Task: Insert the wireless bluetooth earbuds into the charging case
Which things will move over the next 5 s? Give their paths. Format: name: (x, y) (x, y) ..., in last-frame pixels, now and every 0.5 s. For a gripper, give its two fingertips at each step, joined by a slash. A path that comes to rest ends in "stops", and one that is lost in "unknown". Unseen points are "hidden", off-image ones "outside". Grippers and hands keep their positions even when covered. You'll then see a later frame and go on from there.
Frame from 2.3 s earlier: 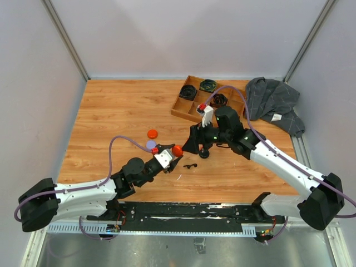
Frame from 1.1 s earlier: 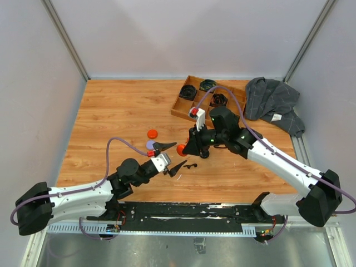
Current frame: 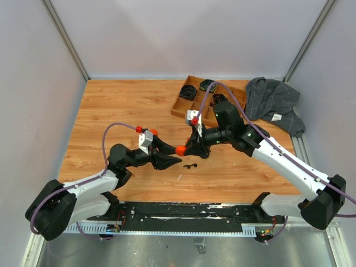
orange charging case: (181, 151) (180, 151) (179, 151) (178, 150) (177, 150) (176, 151) (175, 152) (175, 152) (176, 154) (171, 148) (166, 143)
robot's left gripper: (181, 152)/(181, 160) (181, 153)/(181, 157) (181, 154)/(181, 158) (179, 152)/(180, 156) (179, 151)/(180, 157) (179, 153)/(180, 157) (178, 154)/(178, 158) (177, 154)/(177, 158) (176, 158)/(177, 161) (172, 148)/(173, 151) (165, 145)/(167, 147)
robot's right gripper: (184, 153)/(184, 149) (183, 154)/(183, 150) (182, 154)/(182, 150) (180, 152)/(181, 145) (179, 152)/(179, 148) (178, 154)/(179, 148) (176, 154)/(177, 145) (177, 153)/(179, 142) (178, 146)/(181, 133) (180, 139)/(188, 127) (184, 138)/(196, 131)

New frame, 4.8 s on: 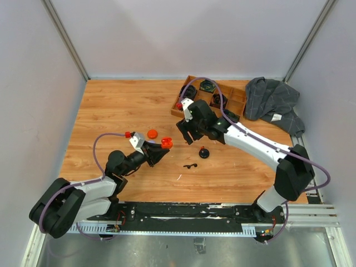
robot's right gripper: (185, 138)/(196, 129) (183, 138)/(195, 133) (184, 141)/(194, 137) (188, 140)/(197, 137) (189, 141)/(197, 137) (189, 138)/(194, 136) (188, 138)/(191, 137) (191, 138)/(193, 138) (186, 130)/(188, 129) (173, 140)/(175, 138) (166, 146)/(168, 143)

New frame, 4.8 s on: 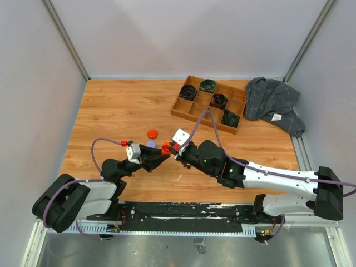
robot's left gripper: (168, 151)/(170, 154) (168, 150)/(169, 154) (167, 150)/(169, 153) (167, 150)/(169, 153) (167, 149)/(168, 152) (166, 147)/(168, 150) (165, 145)/(166, 148) stops
robot's right gripper: (168, 146)/(169, 143) (165, 146)/(166, 143) (163, 147)/(165, 144) (162, 148)/(164, 145) (160, 153)/(163, 146) (166, 154)/(173, 141) (189, 138)/(201, 129) (194, 145)/(204, 139) (196, 153)/(205, 149) (197, 156)/(206, 152) (199, 146)/(206, 145)

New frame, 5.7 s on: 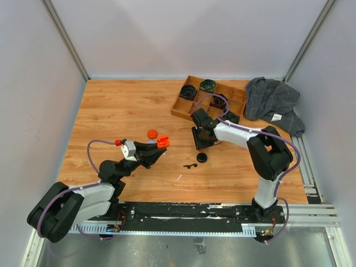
robot's left gripper: (164, 144)/(166, 147) (164, 144)/(166, 147) (164, 144)/(166, 147) (164, 144)/(166, 148) (164, 145)/(166, 148) (165, 146)/(167, 149) (165, 146)/(166, 149) (164, 145)/(166, 148) (164, 144)/(165, 148) (164, 145)/(165, 148) (168, 151)/(169, 154)
robot's right gripper: (198, 148)/(203, 147) (198, 147)/(200, 147) (197, 142)/(199, 142) (188, 133)/(190, 132) (177, 135)/(178, 133) (164, 139)/(166, 137) (164, 140)/(165, 139) (164, 141)/(165, 140) (164, 143)/(166, 141) (168, 144)/(178, 134) (168, 156)/(174, 135)

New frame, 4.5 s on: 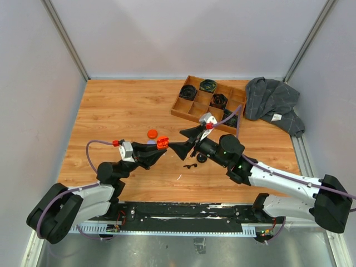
orange charging case: (162, 143) (167, 149) (168, 150) (167, 145) (159, 146) (149, 153) hidden (144, 152) (144, 152) hidden hidden
robot's left gripper: (164, 145)/(166, 148) (168, 151)/(169, 155) (168, 152)/(170, 156) (168, 149)/(169, 152) (159, 146)/(162, 146) (149, 158)/(151, 157) (141, 155)/(150, 148) (136, 154)/(150, 146) (149, 149)/(163, 148) (154, 150)/(168, 151) (158, 152)/(171, 153)
robot's right gripper: (168, 144)/(179, 132) (168, 157)/(172, 137) (168, 166)/(168, 145) (171, 161)/(175, 139) (187, 153)/(199, 135) (198, 152)/(213, 137) (198, 152)/(213, 138) (197, 151)/(212, 139) (199, 160)/(213, 151) (200, 161)/(210, 155) (197, 160)/(204, 154)

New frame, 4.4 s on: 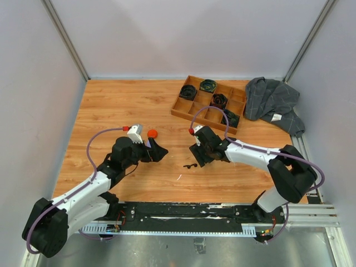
robot's left gripper: (154, 150)/(167, 150) (157, 152)/(170, 153) (164, 152)/(175, 154) (171, 153)/(178, 156) (175, 156)/(179, 158) (179, 157)/(180, 158) (175, 153)/(177, 156) (174, 151)/(175, 155) (173, 154)/(174, 159) stops
robot's right gripper: (199, 162)/(210, 154) (198, 159)/(205, 154) (195, 156)/(201, 149) (184, 159)/(187, 149) (178, 161)/(177, 150) (178, 159)/(178, 148) (181, 160)/(184, 139) (178, 158)/(183, 137) (174, 159)/(178, 139) (175, 156)/(180, 138) (176, 148)/(184, 131)

